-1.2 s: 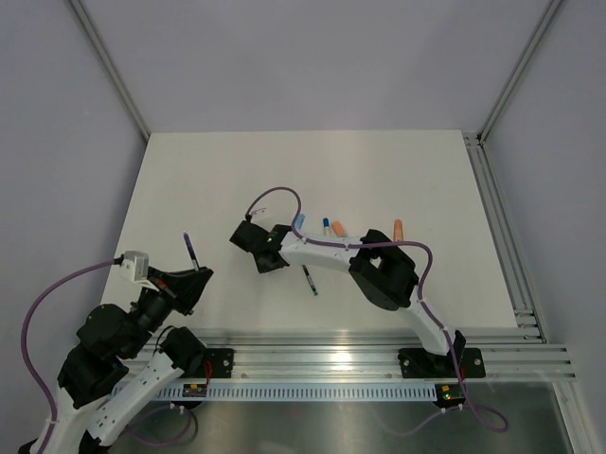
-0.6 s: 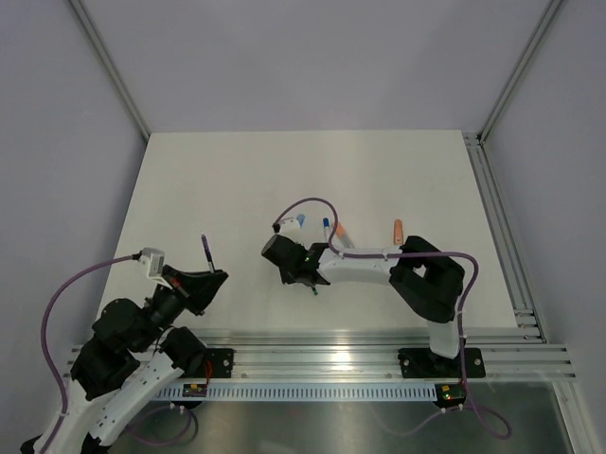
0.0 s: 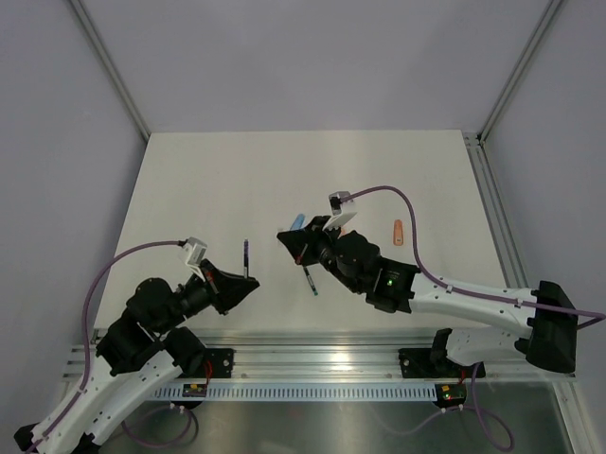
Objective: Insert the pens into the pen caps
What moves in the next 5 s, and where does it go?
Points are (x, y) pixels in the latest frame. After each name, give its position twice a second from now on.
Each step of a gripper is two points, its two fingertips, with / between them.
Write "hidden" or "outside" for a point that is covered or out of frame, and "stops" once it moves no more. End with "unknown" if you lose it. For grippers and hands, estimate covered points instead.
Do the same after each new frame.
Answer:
clear pen cap: (280, 233) (262, 218) (250, 222) (248, 225) (250, 222) (249, 224) (251, 230) (255, 237) (258, 241) (249, 243) (242, 241)
robot's right gripper: (282, 233)/(282, 233) (265, 216)/(265, 216) (252, 222)/(252, 222) (250, 225)/(250, 225) (252, 221)/(252, 221) (252, 221)/(252, 221) (251, 229)/(251, 229) (257, 238)/(257, 238) (261, 242)/(261, 242) (251, 246)/(251, 246) (247, 275)/(260, 265)

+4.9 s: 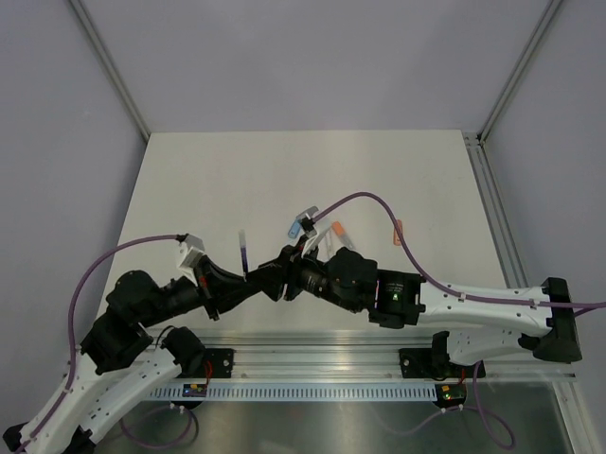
purple pen: (244, 264) (244, 277) (251, 285) (254, 286) (258, 288) (259, 296) (263, 300) (275, 285) (284, 273) (287, 271) (291, 268)
clear pen cap: (242, 239) (241, 252) (247, 258) hidden hidden hidden (260, 270) hidden hidden hidden (281, 250)
robot's left gripper: (260, 284)/(260, 285) (262, 296)/(262, 297) (266, 304)/(266, 306) (268, 303)/(268, 304) (269, 307)/(269, 308) (272, 316)/(273, 317) (268, 304)/(270, 307) (241, 273)/(259, 295) (222, 266)/(246, 283) (218, 262)/(245, 275) (217, 261)/(244, 272)
robot's right gripper: (248, 273)/(259, 266) (257, 265)/(267, 241) (237, 269)/(237, 240) (232, 261)/(232, 257) (240, 266)/(241, 262) (236, 270)/(237, 267) (246, 268)/(247, 266) (273, 249)/(275, 249) (268, 250)/(271, 249) (273, 250)/(279, 248) (262, 235)/(290, 227)

